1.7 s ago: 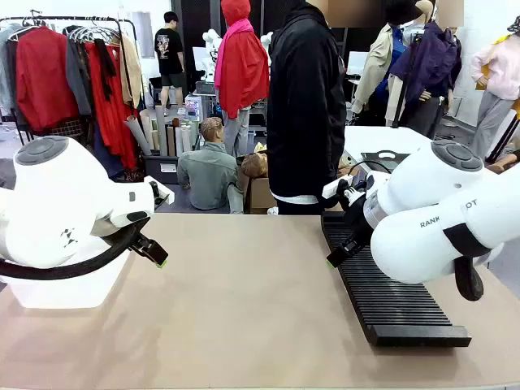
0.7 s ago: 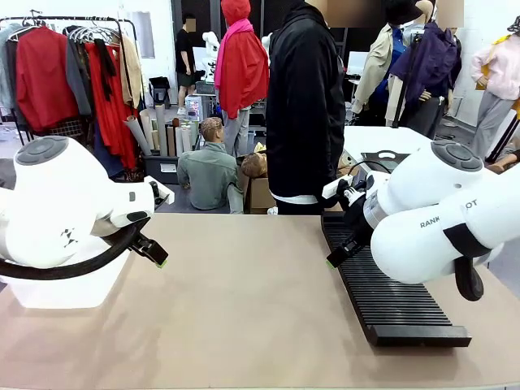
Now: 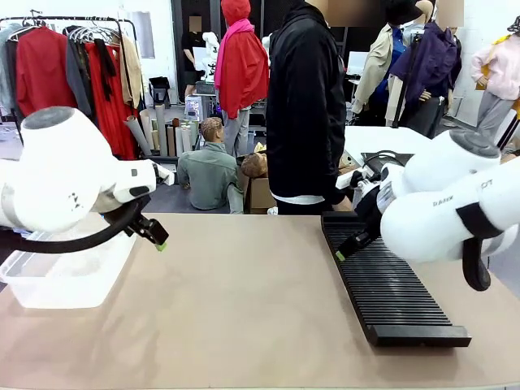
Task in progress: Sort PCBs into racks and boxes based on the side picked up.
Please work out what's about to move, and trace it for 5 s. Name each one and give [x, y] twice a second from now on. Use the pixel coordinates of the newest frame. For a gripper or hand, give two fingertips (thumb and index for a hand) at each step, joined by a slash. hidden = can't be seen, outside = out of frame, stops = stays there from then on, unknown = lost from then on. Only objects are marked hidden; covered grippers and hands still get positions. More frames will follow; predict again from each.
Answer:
black tray: [392, 167] [392, 163] [392, 159] [369, 158] [340, 158] [313, 159] [293, 165] [273, 172] [262, 180] [258, 191] [255, 197]
green circuit board: hidden hidden hidden hidden hidden [290, 160] [268, 166] [247, 172] [236, 181] [240, 188] [246, 168]
green circuit board: hidden hidden hidden hidden hidden [321, 157] [305, 164] [288, 171] [280, 180] [276, 190] [274, 194]
hand on the left: [353, 207]/[350, 214] [379, 188]/[379, 194] [405, 169]/[408, 175] [364, 161]/[366, 167] [306, 156]/[306, 162] [258, 153]/[255, 159] [254, 159]/[241, 164] [249, 165]/[226, 168] [245, 174]/[219, 175] [240, 178]/[225, 181] [246, 158]/[234, 164]
hand on the right: outside outside [376, 139]/[373, 143] [370, 141]/[366, 146] [363, 143]/[358, 149] [354, 147]/[349, 153] [341, 157]/[336, 164] [328, 166]/[324, 175] [320, 175]/[317, 186] [316, 185]/[313, 196] [312, 186]/[310, 198]
robot's left gripper: [162, 248]/[134, 234] [150, 216]/[122, 212] [136, 198]/[111, 204] [105, 188]/[86, 199] [81, 176]/[68, 192] [72, 183]/[62, 200] [71, 183]/[61, 200] [72, 184]/[62, 200] [70, 183]/[60, 200] [64, 176]/[56, 198] [65, 175]/[57, 198]
robot's right gripper: [367, 241]/[341, 256] [377, 222]/[355, 232] [397, 212]/[377, 213] [407, 209]/[391, 203] [425, 207]/[414, 196] [427, 207]/[423, 192] [428, 208]/[424, 193] [427, 208]/[424, 193] [427, 209]/[424, 193] [431, 214]/[432, 192] [433, 211]/[436, 187]

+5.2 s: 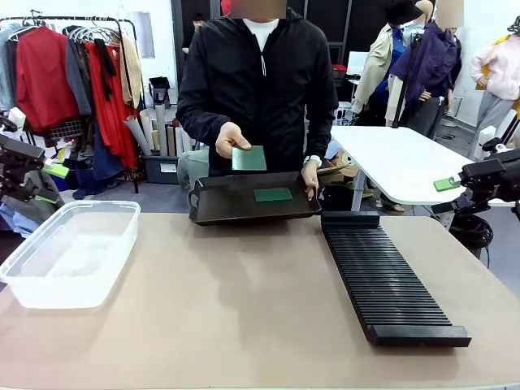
green circuit board: [249, 158] [251, 180] [246, 181] [244, 185] [245, 185] [249, 185] [250, 187] [246, 191] [243, 194] [241, 197] [241, 200]
hand on the left: [249, 147]/[237, 156] [251, 166]/[238, 171] [247, 167]/[233, 173] [245, 170]/[231, 177] [247, 171]/[232, 177] [250, 171]/[236, 176] [250, 173]/[236, 179] [246, 176]/[233, 181] [243, 179]/[230, 184] [241, 182]/[228, 186] [240, 184]/[227, 188]
robot's left gripper: [65, 175]/[57, 198] [65, 175]/[57, 198] [65, 175]/[57, 198] [79, 173]/[74, 198] [119, 180]/[115, 210] [162, 184]/[158, 213] [188, 176]/[186, 203] [211, 171]/[210, 198] [227, 176]/[227, 204] [237, 179]/[236, 207] [240, 182]/[239, 207]

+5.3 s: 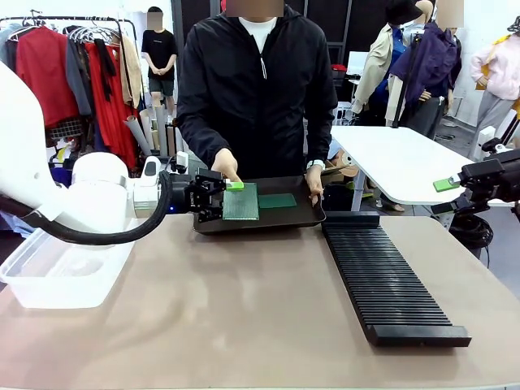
black tray: [259, 206] [259, 206] [258, 206] [257, 206] [256, 205] [254, 203] [255, 199] [258, 198] [261, 196] stops
green circuit board: [240, 202] [242, 200] [242, 200] [241, 200] [241, 200] [241, 200] [237, 199] [215, 194] [193, 189] [169, 184] [132, 180]
hand on the left: [240, 185]/[227, 188] [242, 186]/[227, 188] [243, 187]/[227, 188] [242, 185]/[225, 187] [238, 181]/[217, 184] [214, 179]/[198, 185] [194, 183]/[190, 194] [196, 186]/[193, 195] [198, 188]/[196, 197] stops
robot's left gripper: [244, 187]/[243, 204] [245, 199]/[245, 201] [245, 201]/[245, 201] [245, 201]/[245, 202] [245, 201]/[245, 201] [245, 201]/[245, 201] [245, 201]/[245, 201] [229, 190]/[229, 191] [206, 187]/[206, 187] [174, 185]/[173, 186] [138, 181]/[137, 181]

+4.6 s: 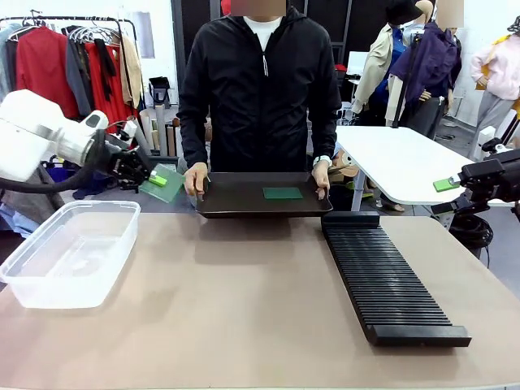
green circuit board: [162, 183] [124, 179] [88, 184] [85, 198] [81, 213] [80, 227] [86, 236] [92, 245] [90, 261] stops
hand on the right: [322, 186]/[320, 197] [323, 187]/[320, 198] [323, 188]/[322, 199] [323, 187]/[321, 199] [323, 187]/[321, 198] [323, 187]/[321, 198] [323, 187]/[320, 198] [322, 188]/[320, 198] [322, 187]/[319, 198] [320, 186]/[319, 198] [308, 179]/[316, 186]
robot's left gripper: [167, 185]/[166, 186] [131, 181]/[130, 181] [93, 186]/[92, 186] [78, 202]/[77, 202] [79, 214]/[79, 214] [81, 230]/[81, 230] [87, 241]/[86, 241] [94, 248]/[93, 248] [99, 248]/[89, 250] [98, 231]/[73, 234] [98, 224]/[67, 224]

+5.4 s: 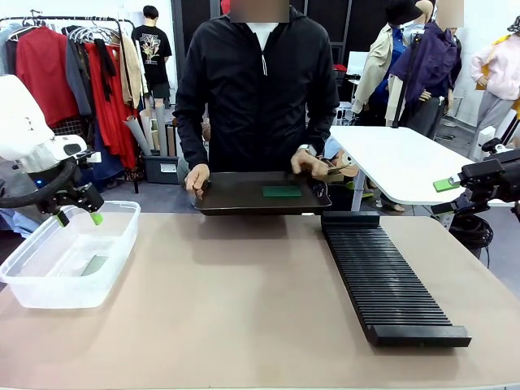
green circuit board: [282, 191] [282, 192] [282, 190] [280, 188] [280, 185] [289, 184] [286, 187] [285, 182] [278, 174] [263, 176] [251, 180]
hand on the right: [297, 171]/[314, 175] [271, 180]/[304, 188] [265, 181]/[304, 192] [270, 181]/[301, 187] [278, 181]/[295, 181] [291, 180]/[279, 175] [279, 177]/[279, 171] [277, 175]/[281, 175] [273, 168]/[284, 171] [259, 168]/[272, 172] [247, 171]/[261, 175]
robot's left gripper: [98, 223]/[67, 225] [98, 223]/[67, 225] [98, 223]/[67, 225] [129, 181]/[106, 198] [115, 156]/[107, 186] [92, 141]/[95, 173] [96, 157]/[96, 184] stops

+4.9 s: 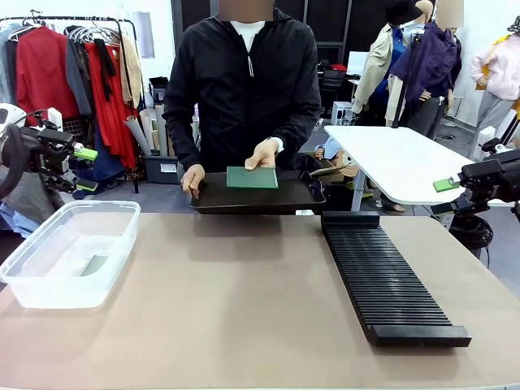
green circuit board: [252, 177] [249, 187] [249, 188] [253, 189] [257, 190] [258, 189] [259, 189] [261, 191] [263, 193] stops
hand on the right: [248, 168]/[262, 172] [245, 177]/[259, 180] [245, 179]/[260, 182] [249, 179]/[261, 183] [252, 179]/[263, 183] [255, 180]/[264, 184] [258, 180]/[265, 184] [260, 182]/[268, 185] stops
robot's right gripper: [432, 212]/[434, 188] [432, 212]/[434, 188] [427, 210]/[430, 186] [397, 215]/[402, 192] [375, 222]/[380, 199] [351, 216]/[354, 194] [328, 212]/[329, 192] [305, 204]/[304, 184] [289, 200]/[288, 179] [281, 200]/[281, 179] [279, 199]/[279, 179]

